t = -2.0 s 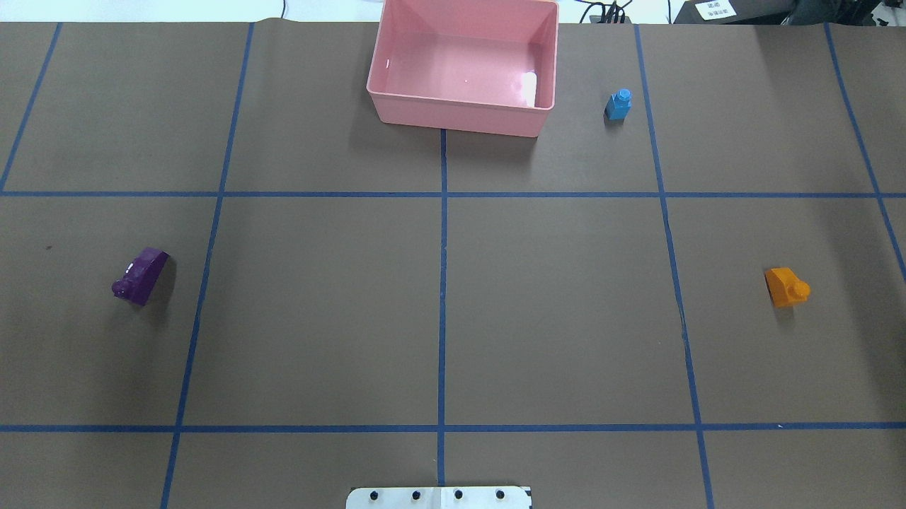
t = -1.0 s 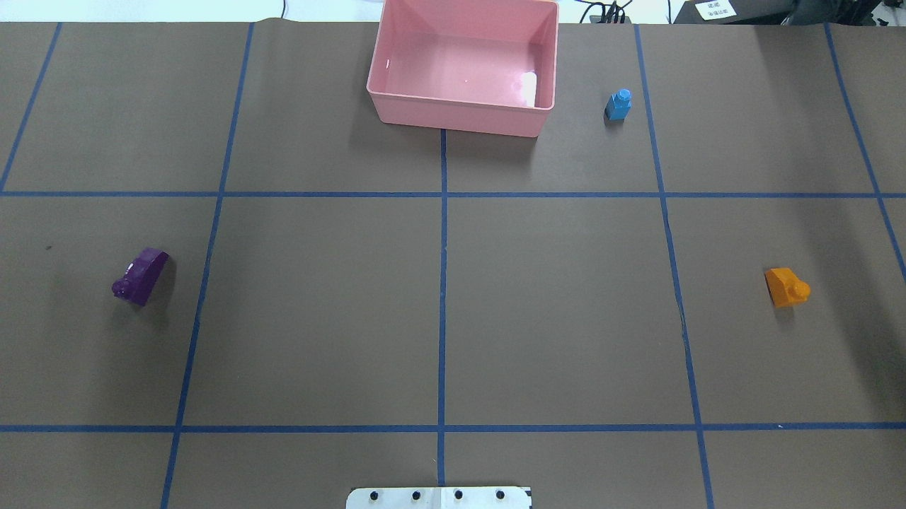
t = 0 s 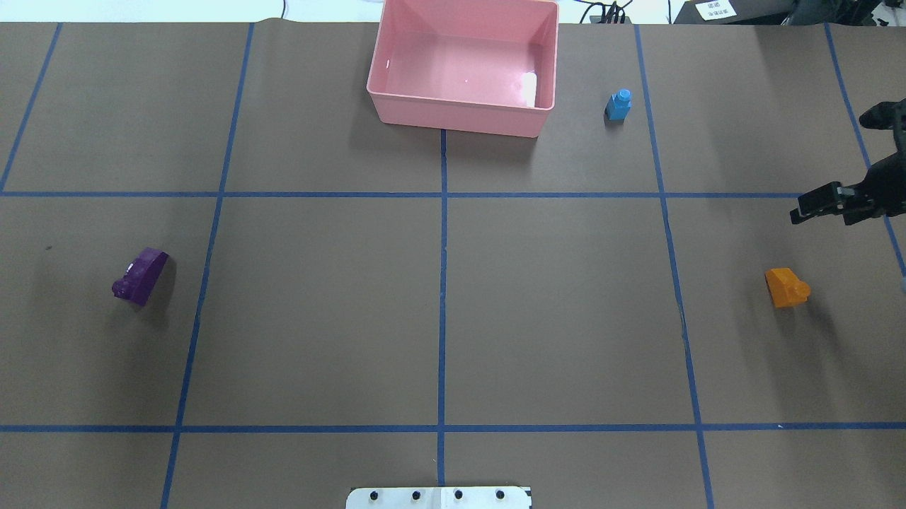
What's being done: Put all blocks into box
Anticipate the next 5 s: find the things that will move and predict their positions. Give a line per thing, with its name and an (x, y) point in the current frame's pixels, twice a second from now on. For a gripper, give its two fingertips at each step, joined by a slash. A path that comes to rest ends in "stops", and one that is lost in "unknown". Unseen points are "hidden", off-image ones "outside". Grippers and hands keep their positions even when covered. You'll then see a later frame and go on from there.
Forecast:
orange block: (787, 287) (787, 287) (787, 287) (788, 284) (805, 224) (766, 155) (721, 85) (647, 33) (599, 16) (553, 15) (516, 35)
robot's left gripper: outside outside outside outside outside (42, 193)/(93, 197) (98, 233)/(147, 240) (116, 253)/(164, 261) (121, 265)/(167, 274) (137, 276)/(163, 281) (148, 285)/(166, 289)
robot's right gripper: (801, 210)/(850, 211) (778, 258)/(827, 256) (768, 282)/(813, 279) (778, 283)/(796, 282) (794, 230)/(814, 231) (770, 148)/(792, 151) (705, 70)/(729, 74) (623, 13)/(646, 16) (569, 11)/(590, 12) (533, 8)/(553, 8) (498, 30)/(517, 27)

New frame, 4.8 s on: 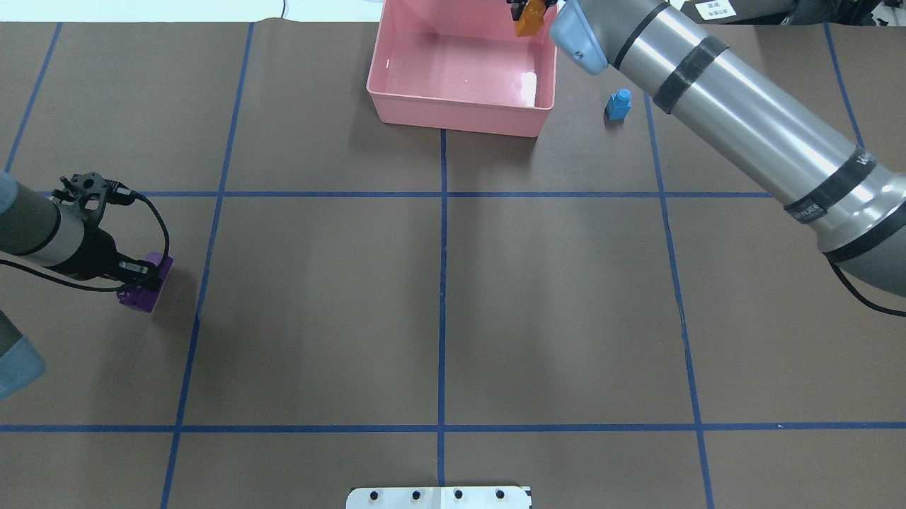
orange block: (529, 18) (504, 56) (500, 91) stops
purple block: (146, 281) (148, 284) (160, 267) (270, 171) (361, 87) (400, 37) (405, 43) (409, 49) (417, 82) (424, 84) (426, 85)
small blue block: (619, 105) hidden hidden (619, 105) (619, 105) (619, 105) (619, 105) (619, 105) (619, 104) (619, 91) (622, 63)
robot's left gripper: (146, 282)/(163, 285) (149, 285)/(168, 288) (156, 268)/(175, 270) (262, 176)/(283, 172) (369, 85)/(389, 78) (395, 31)/(413, 25) (397, 39)/(415, 33) (401, 45)/(419, 40) (392, 44)/(435, 32) (399, 34)/(450, 20) (386, 40)/(444, 26)
robot's right gripper: (515, 13)/(535, 12) (493, 54)/(511, 50) (485, 41)/(526, 40) outside (664, 33)/(719, 19) (664, 63)/(712, 50) (623, 65)/(668, 54) (597, 83)/(641, 73) (592, 98)/(631, 92) (604, 93)/(622, 92) (611, 48)/(629, 48)

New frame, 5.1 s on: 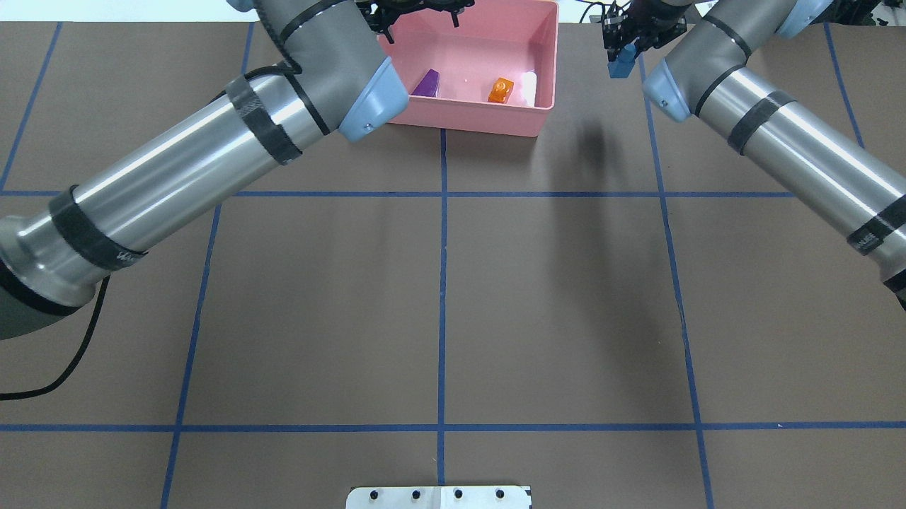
small blue block: (623, 59) (583, 19) (516, 40) (495, 56) (471, 73) (456, 85) stops
robot's left gripper: (377, 45)/(436, 32) (248, 104)/(312, 109) (118, 177)/(184, 194) (26, 244)/(93, 266) outside/(39, 325) outside/(7, 383) outside outside outside outside outside
robot's right gripper: (610, 42)/(629, 42) (577, 7)/(597, 8) (504, 32)/(523, 32) (486, 39)/(505, 40) (482, 6)/(534, 17) (556, 14)/(616, 29) (703, 77)/(766, 85) (791, 143)/(860, 146) (860, 204)/outside outside outside

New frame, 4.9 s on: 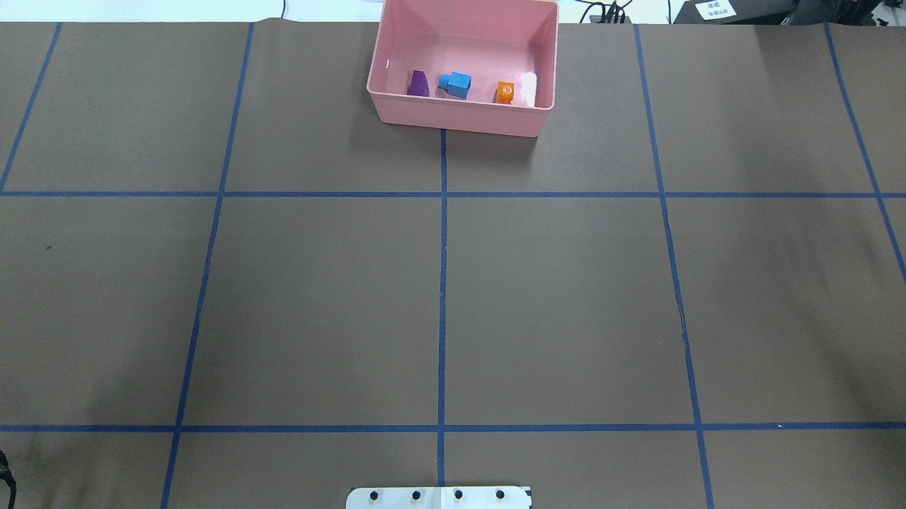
long blue block: hidden hidden hidden hidden hidden hidden hidden (213, 398) (301, 230) (387, 91) (440, 8)
robot's left gripper: outside outside outside outside outside outside (160, 486)/(176, 492) (226, 324)/(242, 325) (284, 204)/(301, 200) (372, 61)/(390, 50) outside

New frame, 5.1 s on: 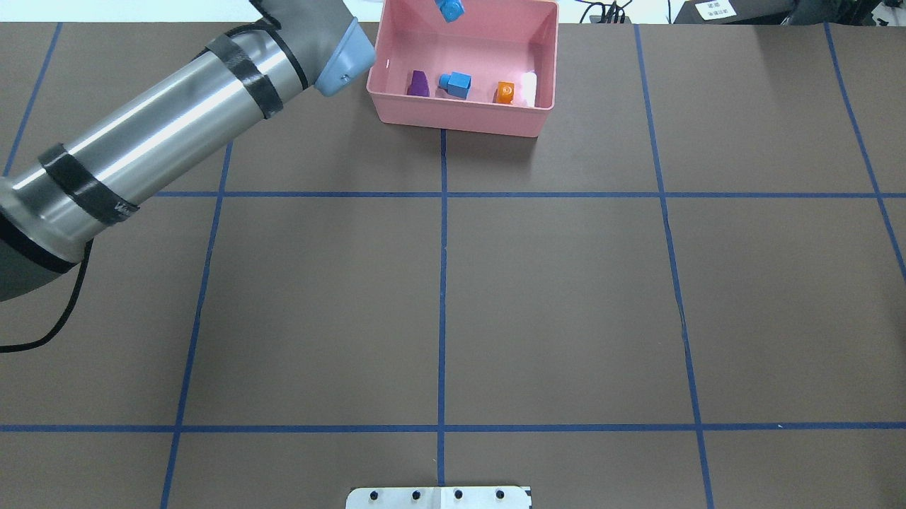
long blue block: (443, 3) (431, 2) (436, 20) (442, 40) stops
robot's left gripper: outside outside outside outside outside outside outside outside (362, 3)/outside (262, 11)/outside (81, 40)/(146, 46)

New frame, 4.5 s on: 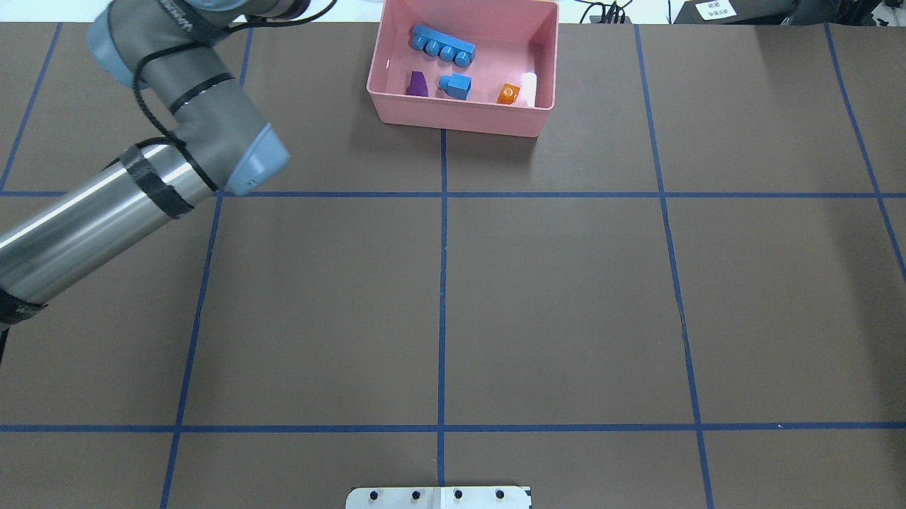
green block: hidden hidden hidden (632, 6) (574, 24) (516, 41) (488, 73) (487, 85) stops
robot's left gripper: (260, 11)/outside (79, 41)/(143, 47) outside/(44, 92) outside/(28, 111) outside/(20, 125) outside outside outside outside outside outside
robot's right gripper: outside outside outside outside outside (488, 8)/(507, 5) (479, 2)/outside (569, 8)/(623, 12) (718, 72)/(771, 76) (905, 137)/outside outside

